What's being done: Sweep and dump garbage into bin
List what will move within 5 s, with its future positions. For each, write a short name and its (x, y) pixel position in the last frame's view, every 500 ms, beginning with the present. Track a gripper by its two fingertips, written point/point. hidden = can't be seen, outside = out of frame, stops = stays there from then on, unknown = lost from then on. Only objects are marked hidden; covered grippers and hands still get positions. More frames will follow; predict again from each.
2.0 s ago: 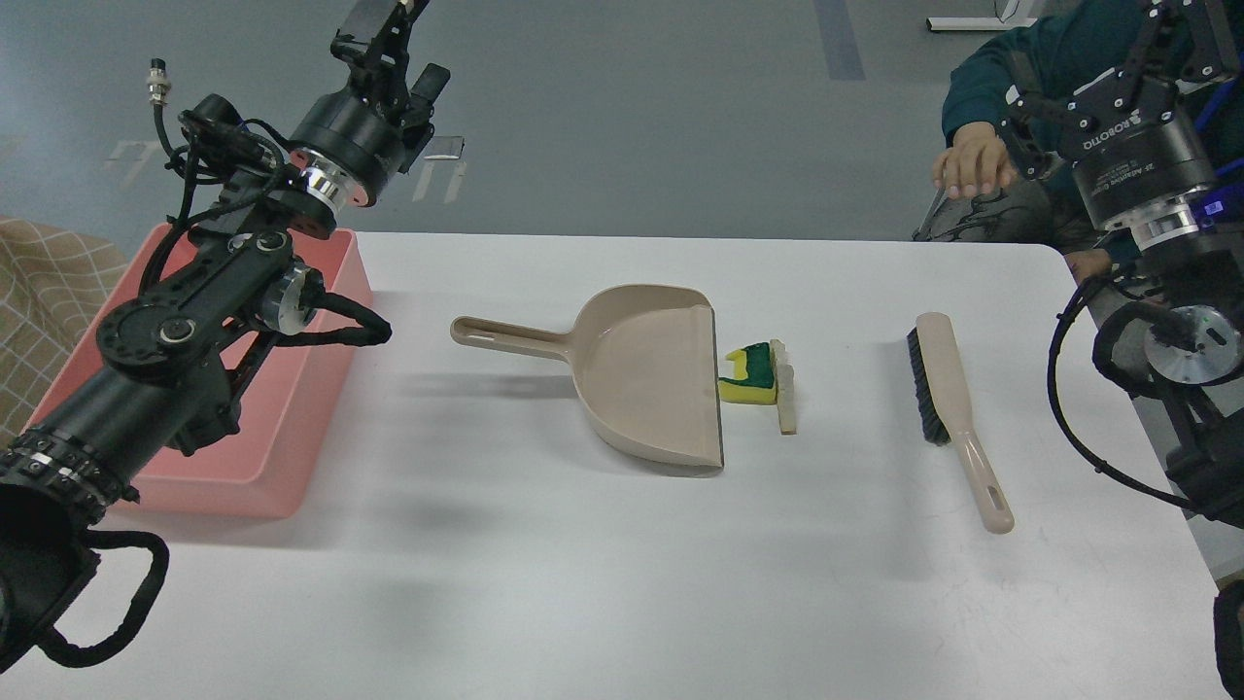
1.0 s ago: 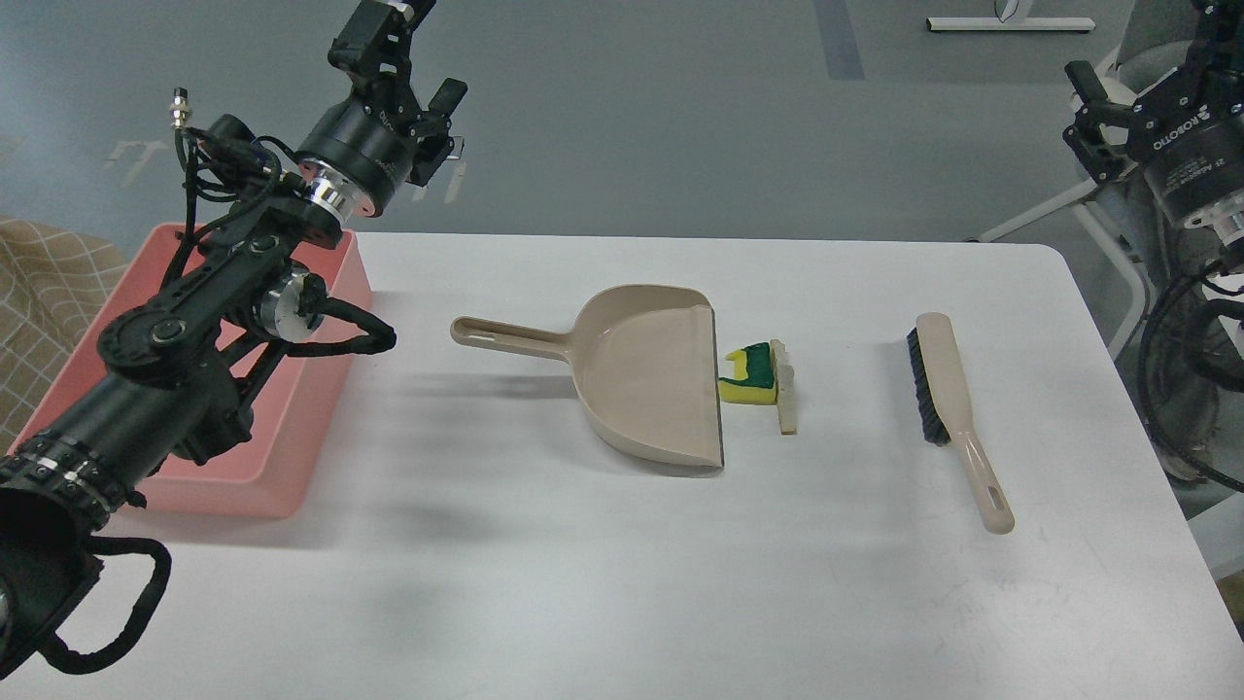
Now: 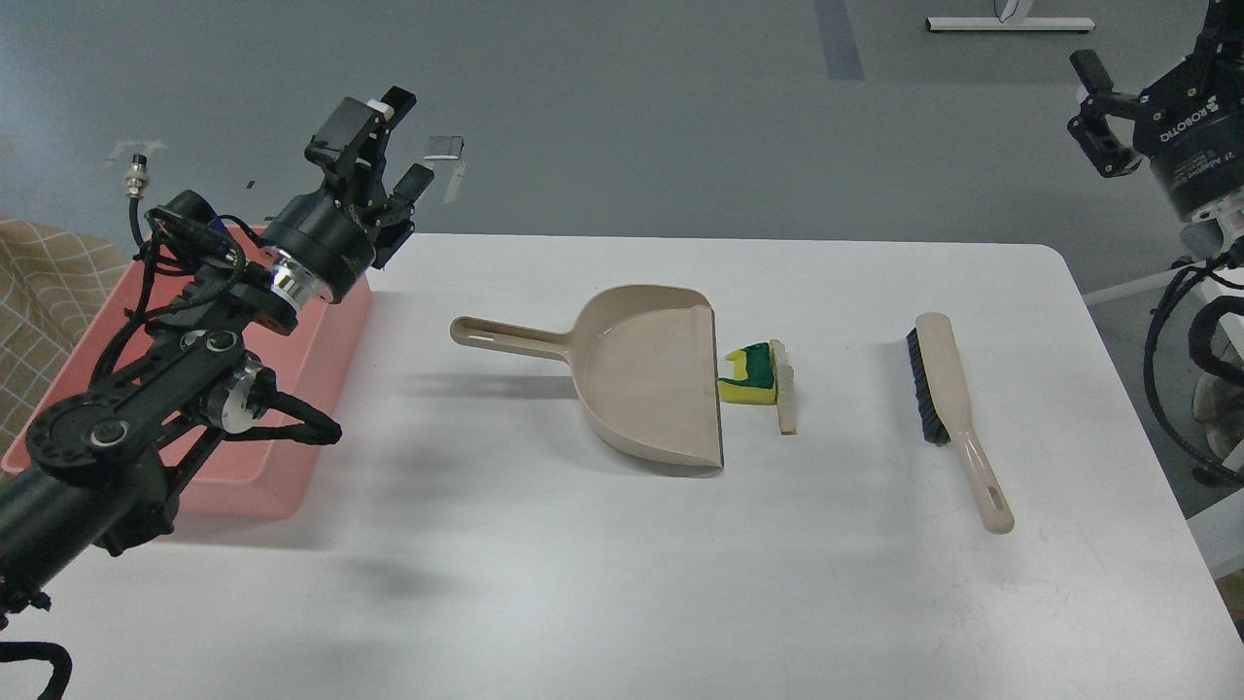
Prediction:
robot's left gripper: (409, 103)/(427, 172) (421, 253)/(401, 291) (440, 331)/(417, 366) (447, 362)/(428, 404) (461, 347)/(442, 391) (481, 317)/(464, 363) (480, 310)/(462, 356) (484, 314)/(466, 357) (488, 312)/(479, 334) (480, 314)/(480, 314) (481, 299)/(481, 299)
robot's right gripper: outside/(1085, 47) outside/(1062, 36) outside/(1069, 34) outside/(1064, 13) outside outside/(990, 84) (1080, 62)/(1020, 148) (1091, 67)/(1031, 153) (1093, 83)/(1034, 167) (1105, 81)/(1046, 167) (1099, 287)/(1122, 347)

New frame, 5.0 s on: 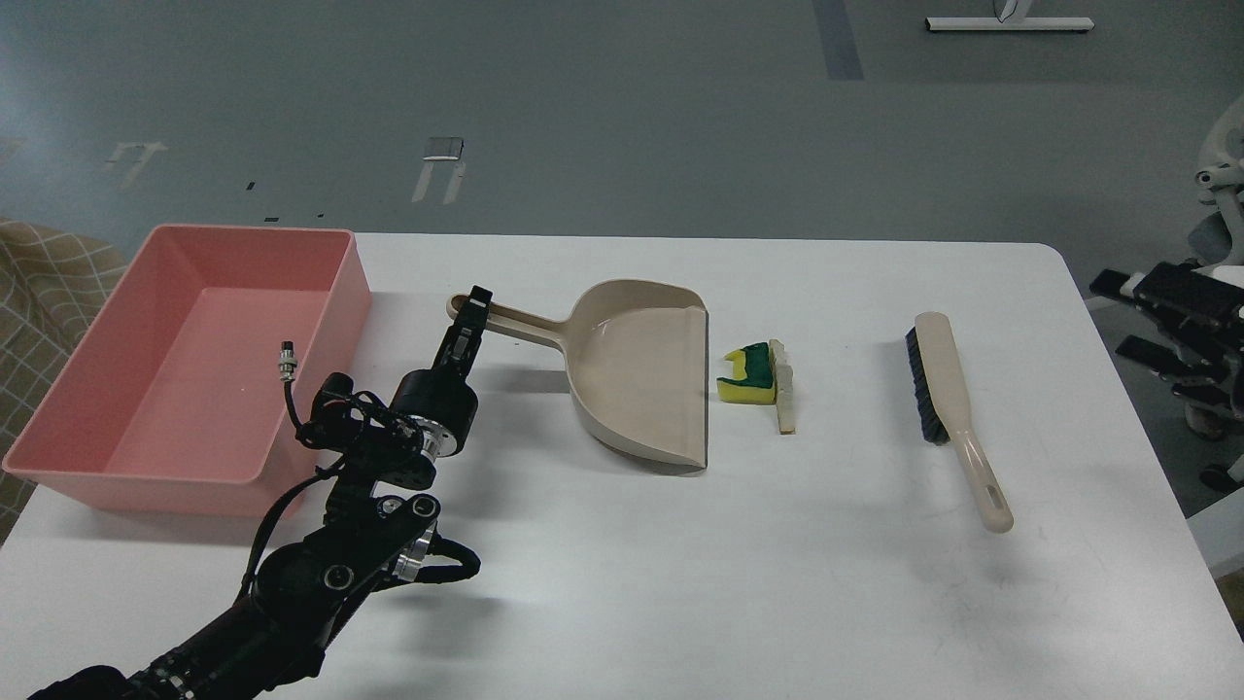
beige dustpan: (614, 364) (614, 364) (614, 364) (614, 364) (614, 364) (621, 367) (634, 371) (625, 364) (552, 256) (295, 141) (124, 192)
beige hand brush: (952, 408) (952, 408) (950, 408) (945, 408) (915, 416) (827, 408) (716, 380) (780, 327) (993, 374) (979, 387) (968, 391)
yellow-green sponge piece: (748, 375) (748, 375) (748, 375) (748, 375) (748, 375) (710, 381) (628, 391) (615, 374) (542, 272) (286, 166) (137, 230)
triangular bread slice: (783, 387) (783, 387) (783, 387) (783, 387) (783, 387) (746, 387) (667, 386) (656, 373) (585, 266) (336, 150) (207, 202)
robot's left gripper: (481, 299)/(481, 299) (482, 297)/(482, 297) (482, 298)/(482, 298) (482, 298)/(482, 298) (481, 298)/(481, 298) (481, 304)/(481, 304) (510, 313)/(510, 313) (488, 301)/(488, 301) (383, 204)/(383, 204) (43, 85)/(43, 85) outside
robot's right gripper: (1100, 291)/(1123, 351) (1016, 429)/(1073, 456) (958, 454)/(1004, 467) (948, 474)/(962, 477) (958, 481)/(958, 481) (874, 480)/(874, 480) (721, 452)/(721, 452) (823, 392)/(823, 392) (1019, 447)/(1019, 447) (1002, 456)/(1002, 456) (992, 461)/(992, 461)

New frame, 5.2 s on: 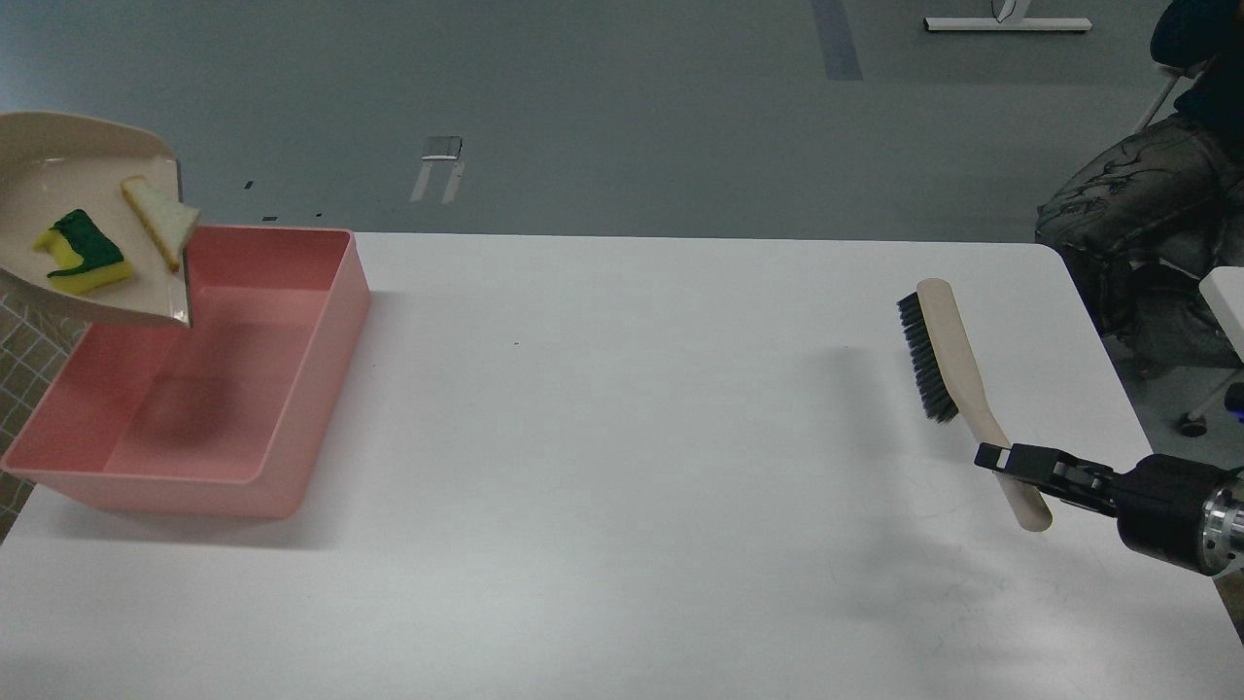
beige dustpan: (64, 210) (23, 194) (258, 119) (480, 216) (620, 348) (595, 366) (591, 371) stops
beige hand brush: (964, 393) (954, 391) (954, 391) (953, 399) (951, 411) (943, 422) (927, 436) (906, 451) (896, 456) stops
yellow-green sponge piece: (84, 253) (263, 379) (277, 390) stops
triangular bread slice: (161, 220) (230, 309) (215, 315) stops
robot's left gripper: outside outside outside (409, 130)/(409, 130) (483, 259)/(483, 259) (460, 283)/(460, 283) (463, 264)/(450, 310) (465, 270)/(452, 320) (439, 316)/(426, 365) (364, 218)/(370, 273) outside
robot's right gripper: (985, 461)/(985, 461) (975, 461)/(975, 461) (973, 459)/(973, 459) (978, 468)/(978, 468) (973, 482)/(973, 482) (968, 491)/(968, 491) (951, 490)/(971, 503) (950, 489)/(995, 518) (981, 450)/(1023, 490) (1068, 257)/(1063, 326) outside/(1225, 6)

